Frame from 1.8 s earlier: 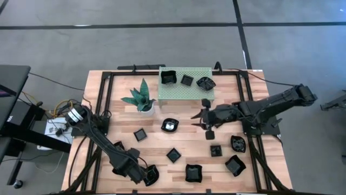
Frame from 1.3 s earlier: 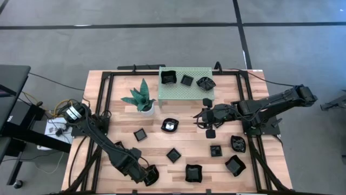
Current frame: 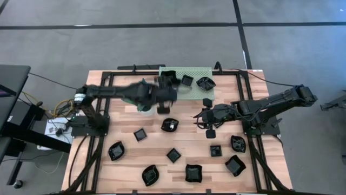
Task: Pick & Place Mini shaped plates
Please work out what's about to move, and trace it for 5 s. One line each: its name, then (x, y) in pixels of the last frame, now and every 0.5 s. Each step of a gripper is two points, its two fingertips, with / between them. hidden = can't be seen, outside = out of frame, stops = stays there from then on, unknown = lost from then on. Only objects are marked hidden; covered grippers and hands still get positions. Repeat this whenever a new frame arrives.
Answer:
robot's left gripper: (169, 92)/(169, 92) (165, 78)/(165, 78) (166, 78)/(166, 78) (166, 78)/(167, 80) (175, 87)/(176, 91) (166, 120)/(167, 126) (161, 143)/(162, 150) (159, 141)/(160, 146) (161, 137)/(162, 143) stops
robot's right gripper: (194, 123)/(193, 118) (194, 123)/(194, 118) (195, 123)/(194, 118) (195, 123)/(195, 119) (195, 123)/(195, 118) (195, 123)/(195, 119) (195, 128)/(195, 123) (197, 152)/(196, 147) (198, 173)/(197, 169) (197, 167)/(196, 163) (195, 165)/(195, 163)

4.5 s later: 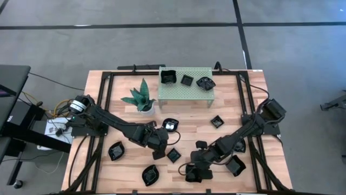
black wavy square bowl: (194, 173) (194, 171) (189, 162) (183, 142) (183, 140) (182, 139) (182, 139) (182, 141) (178, 115) (173, 89) (170, 73)
robot's left gripper: (162, 137)/(163, 142) (163, 137)/(164, 143) (167, 142)/(168, 148) (176, 147)/(175, 153) (178, 142)/(177, 149) (176, 143)/(176, 147) (177, 145)/(176, 145) (179, 148)/(178, 148) (178, 148)/(178, 148) (177, 103)/(177, 103) (167, 80)/(167, 80)
robot's right gripper: (197, 167)/(196, 163) (195, 165)/(195, 163) (190, 155)/(190, 155) (186, 137)/(186, 136) (186, 135)/(186, 135) (184, 135)/(184, 135) (183, 134)/(183, 133) (179, 134)/(180, 132) (196, 120)/(197, 117) (202, 118)/(202, 115) (202, 108)/(202, 106)

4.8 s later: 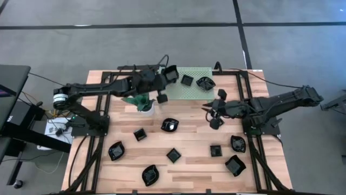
robot's left gripper: (171, 82)/(171, 82) (168, 80)/(168, 81) (168, 81)/(168, 81) (168, 81)/(168, 82) (168, 80)/(168, 83) (177, 94)/(177, 99) (174, 115)/(174, 119) (173, 116)/(173, 121) (172, 119)/(171, 124) stops
robot's right gripper: (202, 108)/(203, 106) (202, 108)/(202, 106) (201, 108)/(202, 106) (201, 108)/(202, 106) (201, 108)/(202, 106) (200, 109)/(201, 107) (198, 122)/(198, 120) (221, 155)/(224, 151) (227, 168)/(231, 164) (227, 172)/(230, 168) (228, 172)/(230, 168)

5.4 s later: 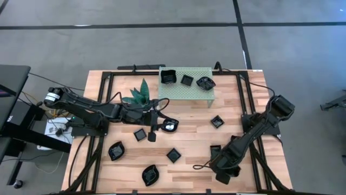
black wavy square bowl: (231, 168) (203, 156) (195, 148) (192, 146) (190, 143) (189, 146) (188, 134) (177, 94) (170, 73) stops
robot's left gripper: (172, 119)/(172, 124) (175, 144)/(173, 149) (187, 144)/(184, 150) (187, 143)/(185, 148) (186, 147)/(185, 148) (184, 153)/(184, 153) (188, 148)/(188, 148) (176, 94)/(176, 95) (170, 79)/(170, 79) (167, 80)/(167, 80) (167, 81)/(167, 81)
robot's right gripper: (227, 173)/(227, 173) (206, 162)/(206, 162) (199, 154)/(199, 154) (196, 153)/(196, 153) (194, 151)/(193, 150) (193, 148)/(190, 145) (209, 144)/(207, 140) (205, 133)/(204, 129) (203, 126)/(202, 122) stops

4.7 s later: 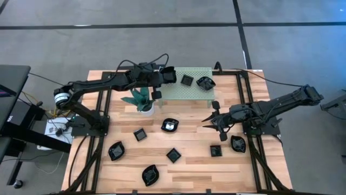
black leaf-shaped dish: (170, 125) (170, 125) (170, 125) (170, 125) (170, 125) (170, 125) (170, 125) (173, 130) (180, 136) (184, 134) (188, 133)
robot's left gripper: (167, 81)/(167, 81) (167, 79)/(167, 81) (173, 83)/(173, 88) (179, 121)/(178, 126) (175, 139)/(174, 144) (171, 133)/(172, 139) (172, 128)/(172, 134) (172, 133)/(172, 133) (182, 143)/(182, 143) (187, 141)/(187, 142) (187, 141)/(187, 141)
robot's right gripper: (203, 126)/(202, 122) (203, 126)/(202, 122) (202, 126)/(202, 122) (196, 129)/(195, 125) (194, 142)/(192, 133) (193, 147)/(191, 138) (194, 146)/(191, 138) (194, 146)/(192, 138) (194, 145)/(191, 137) (194, 146)/(191, 138) (191, 139)/(190, 136)

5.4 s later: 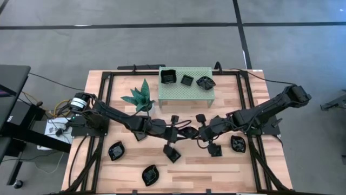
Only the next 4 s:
black leaf-shaped dish: (189, 132) (195, 127) (208, 89) (206, 85) (205, 83) stops
robot's left gripper: (188, 137)/(187, 138) (186, 128)/(186, 133) stops
robot's right gripper: (191, 138)/(191, 138) (195, 132)/(195, 132) (207, 97)/(207, 97) (208, 89)/(208, 89) (208, 91)/(208, 91) (208, 90)/(207, 89) (209, 89)/(208, 86) (209, 90)/(207, 87) (210, 89)/(210, 89)

